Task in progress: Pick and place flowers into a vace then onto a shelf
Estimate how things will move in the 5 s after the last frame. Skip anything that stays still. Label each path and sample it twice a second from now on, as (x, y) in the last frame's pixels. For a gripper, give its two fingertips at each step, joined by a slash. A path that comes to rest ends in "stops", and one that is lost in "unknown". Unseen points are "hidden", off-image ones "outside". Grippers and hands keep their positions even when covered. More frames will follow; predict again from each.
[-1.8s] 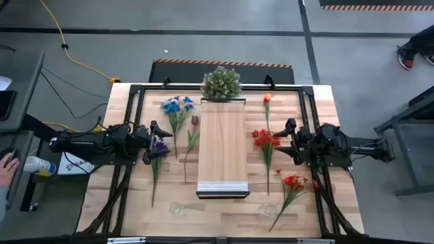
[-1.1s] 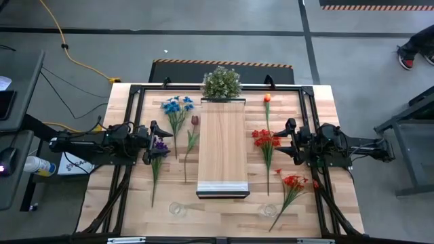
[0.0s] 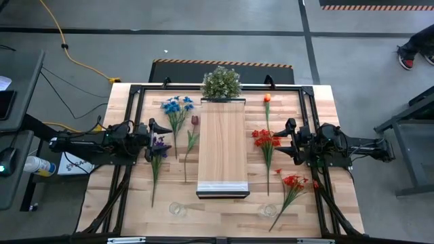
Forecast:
robot's left gripper: (172, 132)/(171, 148) (160, 127)/(148, 139) (145, 104)/(140, 117) (147, 97)/(146, 109) (147, 98)/(149, 110) (146, 99)/(147, 111) (146, 100)/(148, 113) (143, 94)/(148, 106) (141, 97)/(148, 107) (147, 108)/(151, 116) (152, 117)/(161, 124)
robot's right gripper: (275, 147)/(272, 135) (275, 147)/(272, 135) (275, 147)/(272, 135) (275, 147)/(272, 135) (277, 140)/(274, 130) (306, 115)/(300, 106) (313, 105)/(308, 98) (328, 104)/(322, 94) (328, 90)/(328, 79) (306, 80)/(313, 69) (304, 78)/(311, 67)

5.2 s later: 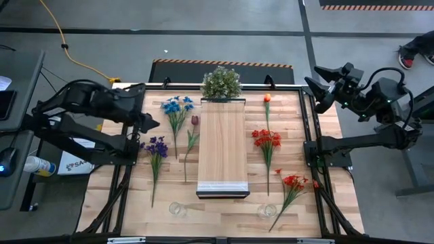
robot's left gripper: (149, 119)/(161, 125) (149, 136)/(165, 141) (142, 154)/(160, 157) (137, 167)/(156, 170) (139, 166)/(157, 169) (137, 167)/(155, 170) (141, 172)/(158, 174) (143, 174)/(160, 176) (145, 175)/(161, 178) (145, 175)/(161, 177) (147, 172)/(163, 173)
robot's right gripper: (304, 78)/(312, 67) (302, 80)/(310, 70) (302, 80)/(310, 70) (302, 80)/(310, 70) (302, 81)/(310, 70) (302, 81)/(310, 70) (302, 82)/(309, 71) (301, 83)/(308, 72) (301, 84)/(307, 73) (301, 84)/(306, 74) (300, 87)/(304, 76)

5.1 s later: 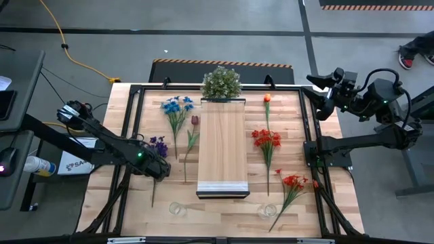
purple flower bunch: (156, 163) (155, 162) (155, 162) (156, 162) (159, 158) (155, 146) (163, 129) (165, 127) (168, 126) (174, 135) (170, 151)
robot's left gripper: (147, 172)/(163, 173) (150, 171)/(159, 172) (152, 171)/(157, 171) (154, 171)/(157, 171) (156, 170)/(158, 170) (152, 156)/(154, 156) (160, 143)/(162, 143) (162, 139)/(164, 140) (163, 139)/(165, 140) (175, 149)/(177, 150) (172, 165)/(173, 167)

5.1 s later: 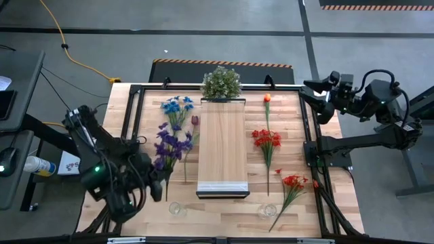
purple flower bunch: (170, 154) (154, 167) (138, 179) (132, 188) (142, 189) (153, 190) (159, 189) (159, 185) stops
robot's left gripper: (171, 169)/(172, 170) (161, 182)/(162, 185) (150, 195)/(150, 198) (146, 198)/(146, 201) (150, 198)/(150, 201) (161, 199)/(162, 202) (172, 194)/(173, 197) (170, 191)/(171, 194) stops

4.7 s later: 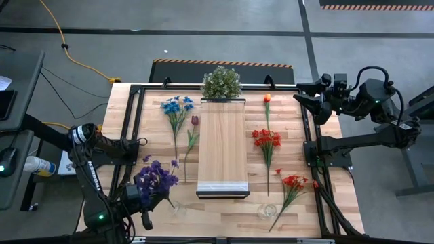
purple flower bunch: (157, 182) (159, 184) (161, 185) (163, 186) stops
robot's left gripper: (167, 190)/(168, 193) (167, 191)/(168, 194) (168, 193)/(169, 197) (169, 194)/(170, 198) (169, 194)/(171, 198) (169, 195)/(171, 199) (169, 196)/(170, 200) (169, 196)/(170, 200) (169, 196)/(170, 200) (167, 193)/(171, 202) (163, 190)/(169, 204)
robot's right gripper: (292, 95)/(294, 86) (290, 96)/(292, 86) (287, 97)/(289, 87) (287, 96)/(289, 86) (288, 94)/(290, 85) (288, 94)/(290, 84) (283, 95)/(285, 85) stops

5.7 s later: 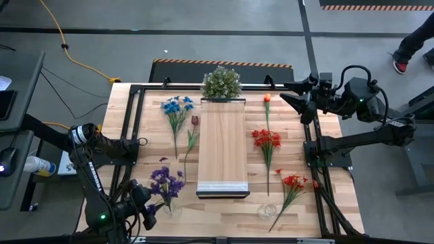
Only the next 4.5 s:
robot's left gripper: (156, 191)/(163, 204) (150, 193)/(158, 207) (142, 194)/(151, 207) (133, 194)/(142, 207) (134, 195)/(139, 211) (136, 157)/(134, 176) (144, 109)/(150, 122) (156, 96)/(170, 104) (161, 85)/(177, 91) (151, 78)/(168, 78)
robot's right gripper: (280, 94)/(283, 84) (280, 94)/(283, 84) (280, 94)/(283, 84) (280, 94)/(283, 83) (280, 94)/(283, 83) (282, 89)/(286, 77) (286, 81)/(292, 68) (295, 71)/(304, 59) (301, 71)/(310, 59) (301, 71)/(311, 59)

